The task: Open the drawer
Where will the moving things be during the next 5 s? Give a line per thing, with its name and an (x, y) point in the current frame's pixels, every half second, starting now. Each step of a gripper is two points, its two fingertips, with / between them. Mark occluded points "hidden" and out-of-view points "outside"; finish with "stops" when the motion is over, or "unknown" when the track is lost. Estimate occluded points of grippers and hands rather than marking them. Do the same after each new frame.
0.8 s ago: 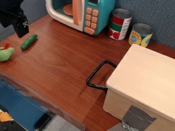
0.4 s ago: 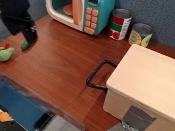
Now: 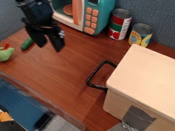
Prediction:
wooden drawer with red front and black handle: (138, 86) (138, 86) (138, 86) (138, 86) (138, 86) (132, 84) (121, 80) (110, 76) (98, 72) (91, 70) (90, 70)
blue block: hidden hidden hidden hidden hidden hidden hidden (109, 65) (99, 62) (92, 60) (91, 60)
black robot gripper: (41, 47)/(58, 52) (69, 64)/(87, 69) (84, 74)/(103, 79) (86, 74)/(103, 79) (90, 77)/(99, 80) (85, 75)/(91, 77) (74, 72)/(80, 73) (64, 68)/(69, 70) (52, 64)/(57, 66) (45, 63)/(52, 66) (39, 57)/(52, 62)

